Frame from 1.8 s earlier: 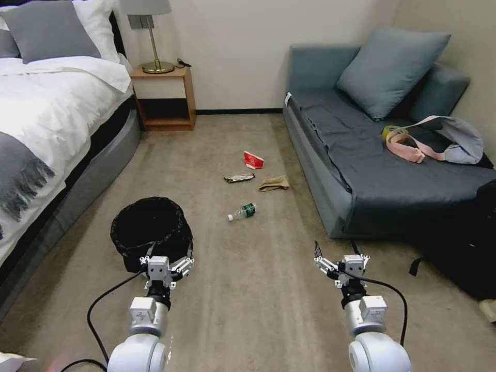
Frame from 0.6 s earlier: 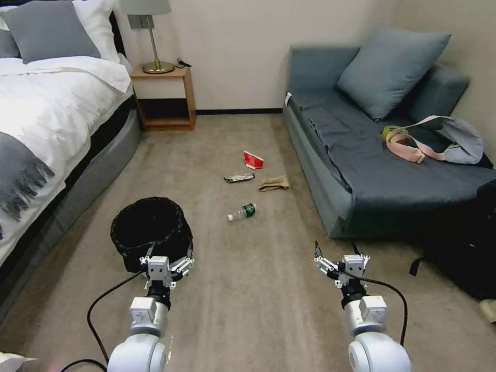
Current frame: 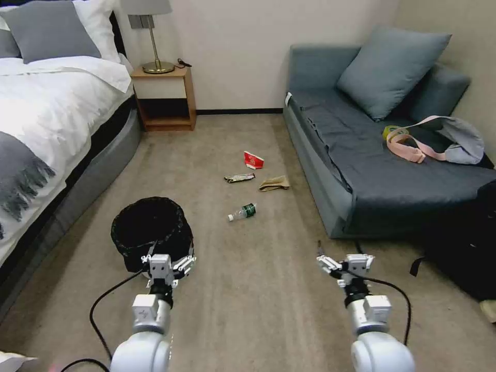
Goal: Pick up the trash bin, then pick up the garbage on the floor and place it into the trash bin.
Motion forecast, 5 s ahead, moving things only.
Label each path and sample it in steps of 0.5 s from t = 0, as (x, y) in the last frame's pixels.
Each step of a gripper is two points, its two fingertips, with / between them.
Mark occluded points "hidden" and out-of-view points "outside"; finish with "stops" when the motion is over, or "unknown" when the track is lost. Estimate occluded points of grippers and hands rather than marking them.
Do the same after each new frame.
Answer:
robot's left gripper: (158, 244)/(193, 244) (167, 228)/(204, 224) (112, 207)/(152, 197) (60, 209)/(102, 200) (50, 209)/(91, 201) (62, 214)/(98, 207) (96, 229)/(127, 224) (99, 233)/(124, 229) (109, 233)/(117, 232) (114, 234)/(114, 234) (111, 228)/(112, 228)
robot's right gripper: (357, 243)/(321, 243) (445, 232)/(393, 224) (439, 231)/(388, 223) (429, 232)/(380, 226) (421, 232)/(374, 226) (417, 231)/(372, 225) stops

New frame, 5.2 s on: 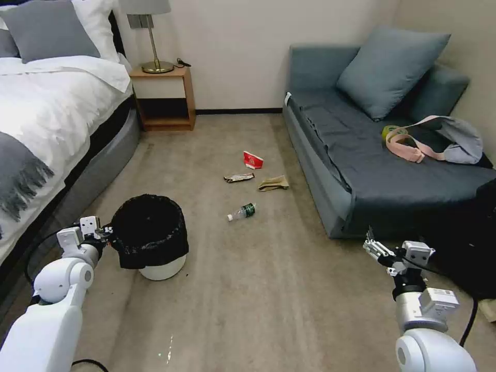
white trash bin with black liner: (150, 236) (150, 237) (151, 237) (151, 237) (151, 238) (151, 240) (151, 243) (153, 243) (154, 243) (145, 249) (141, 250)
robot's left gripper: (112, 225)/(112, 225) (106, 232)/(111, 231) (103, 234)/(125, 229) (106, 237)/(134, 230) (115, 236)/(127, 233) (122, 236)/(124, 236) (120, 235)/(121, 235) (119, 234)/(121, 234) (128, 236)/(129, 236) (117, 247)/(118, 246) (106, 250)/(107, 250)
robot's right gripper: (413, 232)/(370, 227) (414, 233)/(371, 228) (415, 233)/(371, 228) (415, 234)/(371, 229) (415, 235)/(371, 230) (415, 235)/(371, 230) (413, 234)/(370, 229) (412, 231)/(368, 227) (415, 232)/(370, 228) (400, 228)/(355, 231) (383, 229)/(340, 235)

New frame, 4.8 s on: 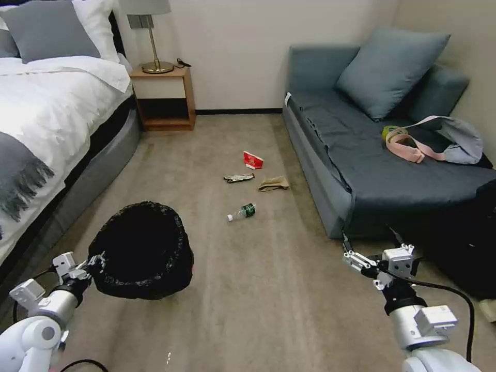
white trash bin with black liner: (142, 251) (139, 250) (133, 247) (126, 243) (120, 239) (109, 232) (102, 228) (99, 226) (101, 228) (111, 232) (119, 234)
clear plastic bottle with green label: (243, 212) (243, 212) (243, 212) (243, 212) (243, 213) (243, 220) (243, 231) (243, 245) (242, 266) (242, 283) (243, 286)
robot's left gripper: (106, 250)/(107, 249) (104, 250)/(105, 249) (97, 247)/(98, 247) (92, 245)/(93, 245) (80, 239)/(82, 239) (71, 232)/(73, 232) (56, 225)/(57, 225) (59, 225)/(60, 225) (59, 228)/(60, 227) (76, 227)/(77, 227) (87, 229)/(88, 229)
robot's right gripper: (387, 229)/(344, 235) (381, 227)/(338, 235) (369, 226)/(328, 236) (366, 227)/(326, 238) (366, 227)/(326, 238) (366, 226)/(326, 237) (365, 226)/(325, 238) (365, 226)/(325, 238) (363, 226)/(323, 238) (355, 220)/(317, 234) (343, 203)/(312, 224)

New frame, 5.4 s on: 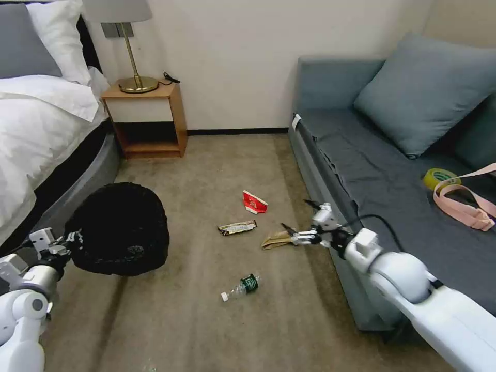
white trash bin with black liner: (118, 229) (112, 231) (105, 233) (99, 235) (93, 236) (87, 238) (86, 238) (88, 238) (91, 239) (95, 241) (98, 243)
robot's left gripper: (81, 226)/(82, 226) (64, 238)/(65, 237) (56, 238)/(57, 238) (45, 238)/(47, 237) (47, 237)/(48, 237) (47, 239)/(48, 238) (46, 239)/(47, 239) (50, 238)/(51, 238) (63, 239)/(64, 238) (67, 239)/(68, 239) (60, 243)/(61, 243)
robot's right gripper: (304, 203)/(281, 226) (248, 231)/(238, 258) (241, 258)/(237, 285) (231, 263)/(228, 288) (235, 266)/(233, 292) (241, 269)/(239, 294) (240, 272)/(239, 297) (241, 284)/(241, 291) (243, 266)/(243, 266) (253, 276)/(252, 282) (244, 272)/(242, 292)

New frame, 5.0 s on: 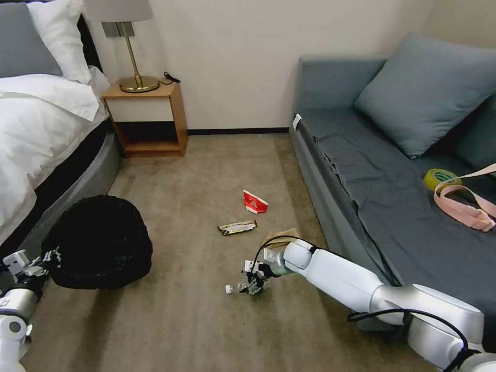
white trash bin with black liner: (98, 243) (96, 243) (94, 244) (92, 244) (104, 243) (130, 245) (159, 250) (171, 254) (169, 257) (163, 257) (162, 255)
clear plastic bottle with green label: (248, 288) (248, 288) (248, 288) (246, 288) (255, 274) (252, 236) (209, 212) (161, 225) (139, 239) (148, 245) (162, 247)
robot's left gripper: (60, 243)/(61, 243) (60, 243)/(61, 242) (56, 245)/(57, 244) (53, 246)/(54, 246) (63, 243)/(64, 243) (95, 241)/(96, 240) (126, 246)/(127, 245) (143, 251)/(144, 251) (134, 252)/(135, 252) (130, 253)/(130, 252) (129, 253)/(130, 253)
robot's right gripper: (244, 272)/(242, 292) (247, 274)/(246, 299) (249, 276)/(248, 299) (250, 283)/(249, 293) (253, 282)/(252, 286) (259, 228)/(257, 232) (216, 206)/(213, 212) (173, 230)/(169, 236) (135, 246)/(131, 253) (157, 249)/(154, 254) (167, 240)/(157, 258)

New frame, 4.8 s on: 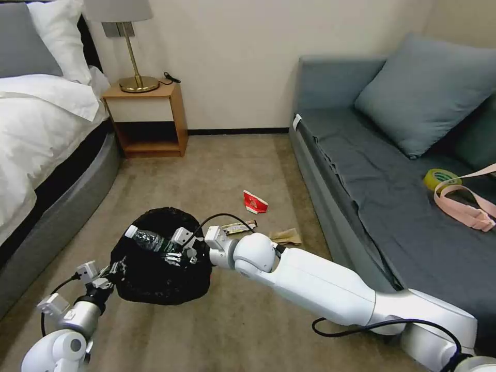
white trash bin with black liner: (162, 257) (163, 253) (163, 250) (166, 249) (162, 249) (153, 249) (147, 244) (140, 241) (135, 240) stops
clear plastic bottle with green label: (156, 243) (171, 253) (174, 260) (175, 260) (170, 261) (162, 261) (156, 256) (150, 255) (145, 254) stops
robot's left gripper: (128, 253)/(128, 252) (131, 251)/(132, 251) (129, 247)/(130, 247) (134, 245)/(135, 244) (129, 244)/(130, 244) (120, 246)/(121, 245) (113, 240)/(114, 240) (107, 239)/(108, 239) (99, 238)/(100, 238) stops
robot's right gripper: (164, 243)/(157, 254) (175, 235)/(157, 265) (257, 179)/(232, 203) (352, 183)/(313, 197) (358, 207)/(317, 219) (348, 213)/(308, 225) (343, 213)/(305, 224) (341, 212)/(303, 224) (339, 215)/(302, 226) (337, 219)/(300, 229) (333, 219)/(296, 231)

